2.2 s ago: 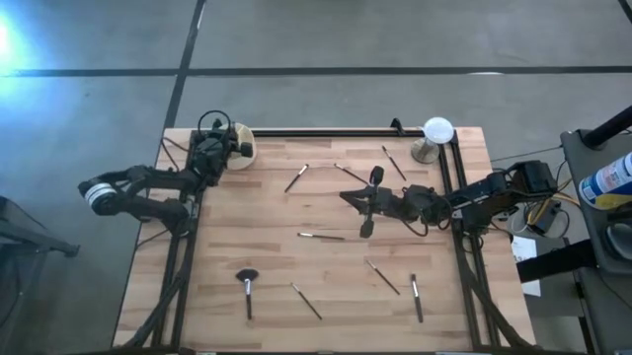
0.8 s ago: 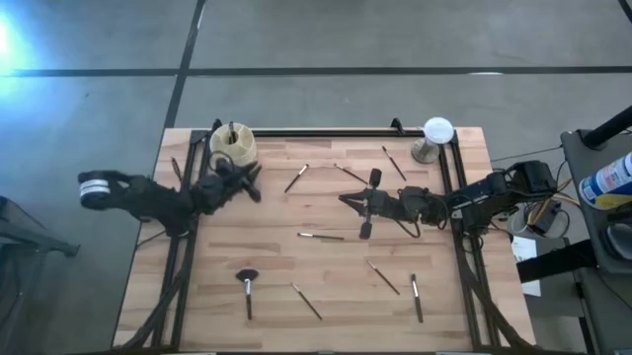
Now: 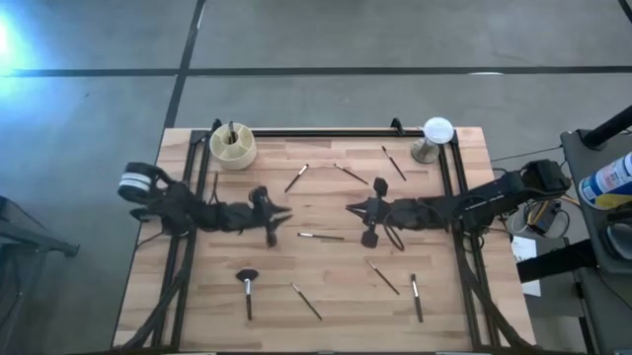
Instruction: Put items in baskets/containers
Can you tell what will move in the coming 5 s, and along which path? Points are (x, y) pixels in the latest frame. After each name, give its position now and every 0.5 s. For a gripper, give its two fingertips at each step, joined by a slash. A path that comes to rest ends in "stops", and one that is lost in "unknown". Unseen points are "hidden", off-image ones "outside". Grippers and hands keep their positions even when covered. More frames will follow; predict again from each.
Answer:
black fan makeup brush: (248, 292) hidden hidden hidden hidden (246, 287) (250, 272) (267, 239) (261, 198) (248, 153) (234, 136)
robot's left gripper: (292, 213)/(294, 218) (265, 251)/(267, 255) (255, 283)/(263, 290) (247, 291)/(258, 297) (233, 293)/(243, 299) (234, 293)/(236, 295) (244, 271)/(245, 273) (264, 240)/(266, 242) (264, 205)/(265, 207) (250, 143)/(251, 144) (232, 137)/(234, 138)
robot's right gripper: (346, 208)/(346, 207) (346, 217)/(346, 216) stops

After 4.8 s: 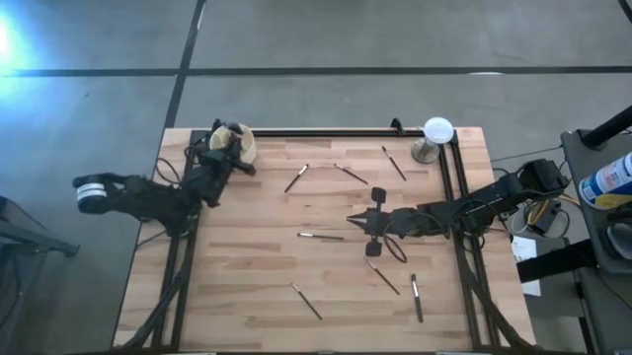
black fan makeup brush: (235, 136) (232, 137) (228, 138) (226, 140) (223, 149) stops
robot's left gripper: (237, 138)/(239, 138) (231, 139)/(233, 139) (231, 142)/(233, 143) (230, 148)/(232, 148) (224, 150)/(229, 150) (222, 151)/(228, 151) (243, 156)/(248, 159) (281, 200)/(281, 200) (296, 212)/(296, 212) (301, 213)/(301, 213) (303, 213)/(303, 213)
robot's right gripper: (347, 219)/(347, 219) (347, 219)/(347, 219) (347, 219)/(347, 219) (347, 219)/(347, 219) (347, 219)/(347, 219) (347, 219)/(347, 219) (348, 220)/(348, 219) (347, 218)/(347, 217) (354, 231)/(354, 228) (375, 251)/(378, 244) (378, 263)/(381, 256)

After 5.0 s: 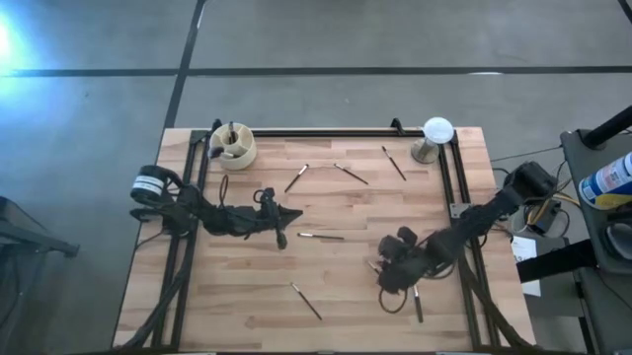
thin makeup brush: (383, 277) (383, 277) hidden hidden (336, 248) (324, 234) (321, 236) (332, 232) (343, 233) hidden hidden
robot's left gripper: (303, 213)/(303, 213) (303, 214)/(303, 214) (302, 214)/(302, 214) (304, 213)/(305, 214) (312, 216)/(313, 223) (315, 221)/(315, 230) (320, 223)/(319, 232) (320, 230)/(318, 238) (316, 235)/(316, 242) stops
robot's right gripper: (378, 263)/(381, 256) (370, 267)/(374, 260) (368, 268)/(370, 263) (364, 263)/(364, 262) (341, 254)/(341, 254) (324, 230)/(324, 230) (322, 229)/(322, 229) (328, 233)/(328, 233) (350, 226)/(352, 222) (353, 228)/(357, 223) (358, 220)/(362, 216)

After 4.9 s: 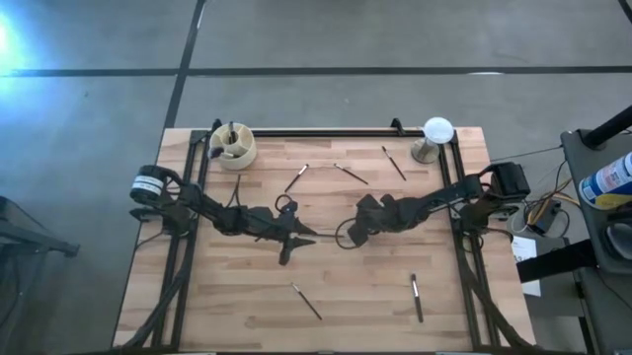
robot's left gripper: (316, 235)/(316, 243) (316, 235)/(315, 243) (316, 235)/(315, 243) (316, 236)/(315, 243) (315, 236)/(315, 243) (315, 236)/(315, 243) (317, 229)/(318, 237) (316, 220)/(317, 227) stops
robot's right gripper: (357, 220)/(362, 217) (368, 217)/(372, 214) (363, 220)/(367, 216) (366, 218)/(371, 215) (366, 219)/(371, 216) (364, 220)/(368, 217) (366, 219)/(368, 218) (360, 217)/(360, 217) (347, 215)/(347, 215) (373, 235)/(374, 232) (375, 239)/(377, 236)

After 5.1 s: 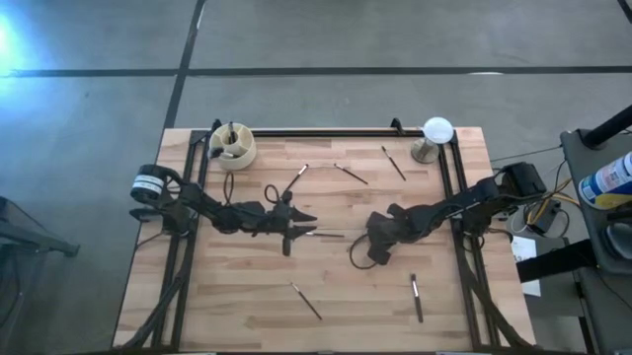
thin makeup brush: hidden (361, 234) (360, 235) (359, 235) (355, 234) (348, 234) (357, 220) hidden hidden hidden hidden
robot's right gripper: (375, 239)/(377, 236) (372, 236)/(373, 233) (367, 224)/(370, 220) (368, 223)/(368, 223) (353, 213)/(353, 213) (345, 212)/(346, 210) (345, 216)/(347, 214) (365, 218)/(366, 214) (363, 216)/(361, 210) (353, 214)/(351, 210) (350, 213)/(349, 212)

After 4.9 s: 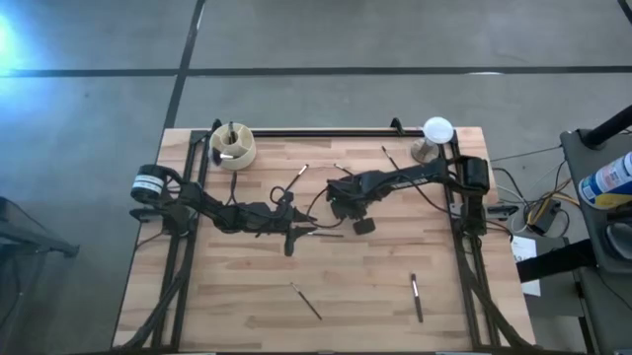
thin makeup brush: hidden hidden (346, 201) (343, 216) (327, 217) (328, 210) (284, 165) (245, 137) (234, 137) stops
robot's left gripper: (317, 221)/(317, 228) (317, 212)/(319, 219) (320, 215)/(321, 222) (328, 212)/(328, 220) (336, 215)/(336, 223) (331, 210)/(331, 211) (285, 160)/(286, 161) (246, 128)/(246, 129) (231, 133)/(232, 133) (232, 136)/(233, 136) (233, 138)/(235, 138)
robot's right gripper: (350, 214)/(350, 212) (349, 210)/(348, 210) (344, 201)/(344, 201) (344, 213)/(344, 213) (327, 216)/(327, 216) (328, 213)/(328, 213) (338, 205)/(338, 202) stops

